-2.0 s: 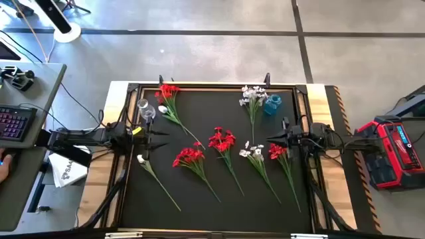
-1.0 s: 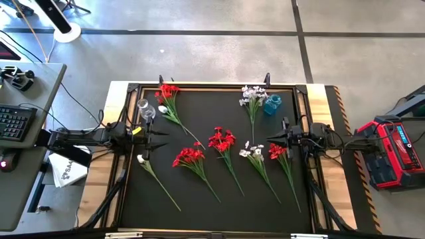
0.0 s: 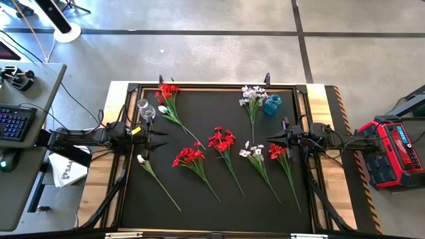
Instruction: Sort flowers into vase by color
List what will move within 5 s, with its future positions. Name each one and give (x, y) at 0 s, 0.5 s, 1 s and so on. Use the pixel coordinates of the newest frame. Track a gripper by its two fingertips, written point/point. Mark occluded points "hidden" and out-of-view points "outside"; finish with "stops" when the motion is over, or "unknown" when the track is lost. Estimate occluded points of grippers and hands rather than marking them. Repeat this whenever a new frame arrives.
red flower bunch: (171, 104) (171, 104) (171, 104) (171, 104) (171, 104) (171, 104) (171, 104) (171, 104) (172, 104) (172, 104) (182, 104)
left gripper: (169, 134)/(169, 143) (165, 121)/(165, 129) (163, 119)/(161, 127) (174, 114)/(177, 121) (182, 121)/(188, 128) (181, 121)/(188, 126) (176, 119)/(184, 121) (175, 119)/(182, 119) (177, 118)/(180, 118) (178, 119)/(180, 119) (181, 118)/(183, 118)

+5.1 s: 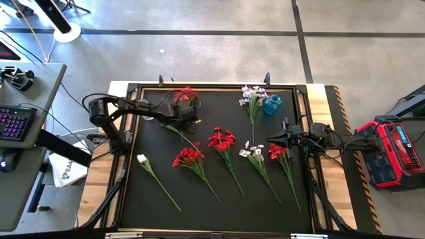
red flower bunch: (184, 104) (204, 100) (201, 95) (164, 80) (141, 67) (138, 69) (142, 71) (142, 71) (138, 72) (138, 74) (141, 80)
left gripper: (182, 118)/(184, 118) (195, 112)/(197, 113) (193, 108)/(194, 110) (162, 95)/(163, 96) (139, 86)/(141, 86) (137, 89)/(139, 89) (139, 91)/(141, 91) (140, 89)/(142, 89) (137, 88)/(139, 89) (138, 90)/(140, 91) (137, 91)/(143, 93)

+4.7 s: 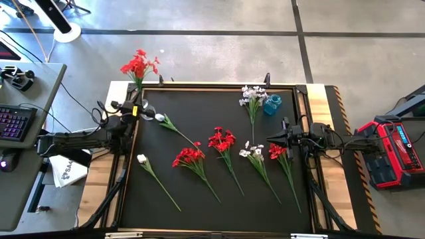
red flower bunch: (139, 75) (142, 82) (143, 87) stops
left gripper: (139, 91)/(141, 92) (136, 92)/(144, 94) (138, 94)/(149, 98) (147, 98)/(157, 106) (156, 103)/(164, 113) (172, 122)/(179, 131) (169, 126)/(176, 133) (154, 118)/(164, 123) (146, 112)/(159, 115) (143, 111)/(156, 113) (142, 111)/(155, 112)

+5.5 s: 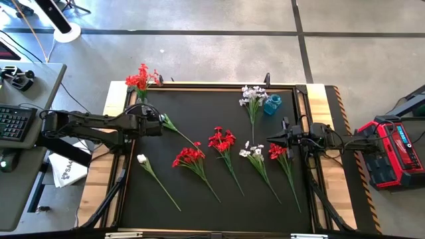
left gripper: (141, 111)/(153, 112) (141, 112)/(154, 113) (144, 115)/(157, 118) (157, 126)/(167, 132) (171, 137)/(177, 146) (181, 140)/(181, 151) (187, 142)/(184, 154) (188, 137)/(186, 148) (188, 131)/(189, 140) stops
right gripper: (266, 138)/(266, 141) (266, 138)/(266, 141) (266, 138)/(266, 141) (266, 138)/(266, 141) (266, 138)/(266, 141) (266, 138)/(266, 141) (272, 129)/(272, 131) (268, 118)/(268, 120) (247, 122)/(245, 125) (249, 121)/(242, 125) (254, 120)/(248, 122)

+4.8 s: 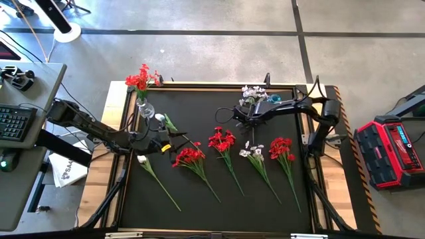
white flower bunch: (253, 106) (242, 108) (257, 93) (271, 79) (285, 65) (285, 63) (283, 63) (282, 66) (280, 72) (279, 78) (279, 79)
right gripper: (256, 120)/(248, 122) (250, 119)/(248, 121) (260, 108)/(258, 110) (270, 97)/(268, 99) (280, 86)/(278, 88) (282, 83)/(280, 84) (280, 82)/(278, 83) (278, 89)/(274, 93) (274, 102)/(269, 109) (271, 114)/(264, 126) (258, 122)/(254, 134)

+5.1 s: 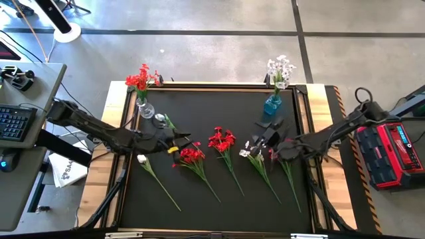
red flower bunch: (195, 167) (195, 167) (195, 167) (195, 167) (185, 168) (169, 171) (167, 173) (167, 172) (174, 168) (177, 138) (173, 94)
left gripper: (191, 133)/(193, 141) (191, 147)/(190, 156) (198, 162)/(193, 169) (203, 169)/(198, 176) (196, 178)/(189, 183) (177, 187)/(169, 188) (174, 188)/(166, 189) (174, 185)/(168, 186) (174, 180)/(172, 180) (173, 153)/(173, 154) (169, 114)/(171, 116)
right gripper: (255, 123)/(252, 135) (244, 128)/(241, 141) (242, 131)/(236, 141) (239, 129)/(235, 140) (237, 133)/(234, 144) (239, 149)/(236, 161) (246, 165)/(241, 177) (251, 173)/(247, 185) (258, 174)/(253, 186) (257, 169)/(252, 180) (252, 159)/(247, 169)

